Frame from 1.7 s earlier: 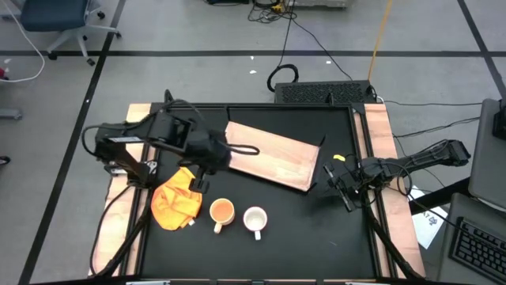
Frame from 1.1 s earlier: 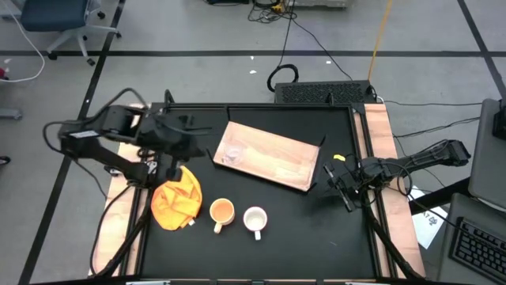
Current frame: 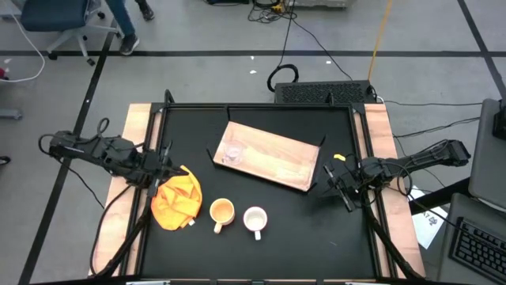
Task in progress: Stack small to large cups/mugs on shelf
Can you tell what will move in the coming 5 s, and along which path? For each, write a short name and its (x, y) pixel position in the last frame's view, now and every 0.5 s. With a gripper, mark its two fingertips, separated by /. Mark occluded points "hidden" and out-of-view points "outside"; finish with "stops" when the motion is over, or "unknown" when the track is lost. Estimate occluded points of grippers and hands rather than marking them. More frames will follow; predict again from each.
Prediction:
left gripper: (187, 174)/(188, 172) (192, 177)/(193, 175) (197, 179)/(197, 178) (199, 184)/(199, 182) (199, 189)/(200, 186) (199, 191)/(200, 189) (198, 188)/(198, 187) (199, 192)/(200, 190) (210, 198)/(211, 196) (223, 203)/(225, 200) (223, 205)/(227, 201)

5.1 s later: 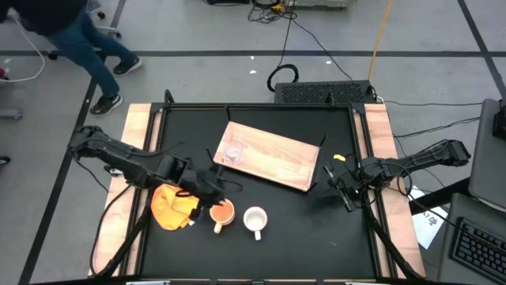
cream mug with yellow interior: (222, 213) (222, 213) (222, 213) (222, 213) (222, 213) (223, 212) (223, 211) (224, 210) (226, 210) (228, 208) (229, 205)
left gripper: (222, 206)/(227, 201) (221, 214)/(227, 211) (220, 216)/(225, 212) (219, 213)/(225, 206) (219, 209)/(225, 200) (220, 208)/(225, 200) (221, 206)/(225, 200) (222, 205)/(225, 200) (223, 205)/(226, 200) (224, 203)/(227, 199) (226, 198)/(229, 195)

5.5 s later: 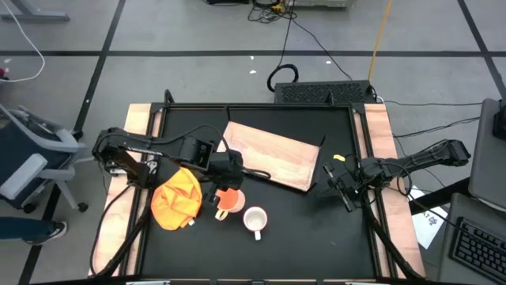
cream mug with yellow interior: (231, 201) (231, 191) (238, 186) (247, 182) (255, 174) (256, 166) (257, 158) (260, 151) (255, 153) (254, 157) (253, 158)
left gripper: (228, 194)/(230, 191) (230, 183)/(232, 180) (238, 179)/(240, 175) (247, 174)/(249, 171) (254, 165)/(256, 162) (255, 158)/(258, 154) (257, 150)/(259, 146) (260, 144)/(262, 140) (256, 146)/(258, 143) (255, 150)/(257, 147) (254, 151)/(257, 148)

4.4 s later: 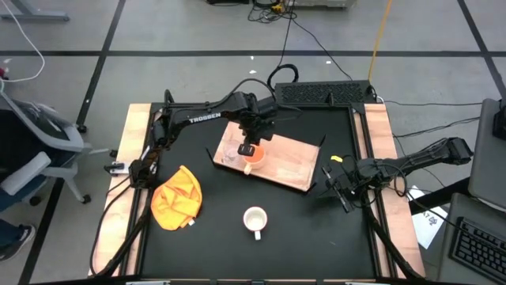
left gripper: (255, 150)/(257, 146) (254, 151)/(257, 147) (254, 151)/(256, 148) (254, 152)/(256, 149) (254, 153)/(256, 148) (254, 154)/(257, 145) (253, 155)/(259, 142) (253, 155)/(258, 142) (251, 153)/(256, 137) (244, 147)/(250, 130) (232, 146)/(237, 128)

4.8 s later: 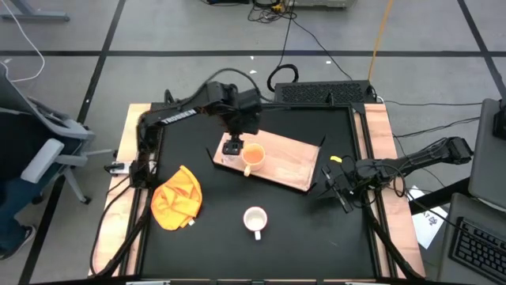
left gripper: (239, 145)/(244, 127) (222, 147)/(226, 130) (206, 149)/(207, 132) (198, 155)/(199, 139) (195, 148)/(194, 134) (197, 148)/(195, 134) (206, 159)/(203, 144) (206, 162)/(204, 147) (204, 162)/(202, 147) (202, 164)/(201, 149) (202, 164)/(201, 152)

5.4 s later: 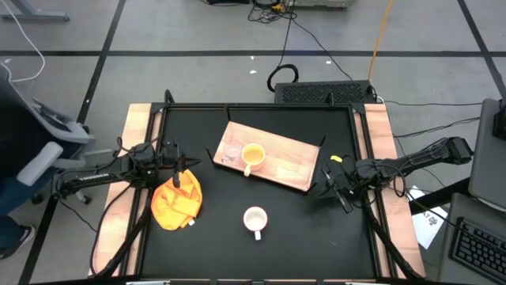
right gripper: (317, 199)/(316, 197) (319, 196)/(319, 195) (311, 189)/(310, 188) (295, 189)/(295, 187) (278, 182)/(278, 180) (267, 171)/(267, 169) (268, 162)/(267, 160) (261, 154)/(261, 152) (253, 154)/(252, 152) (252, 149)/(252, 147) (253, 152)/(252, 148)

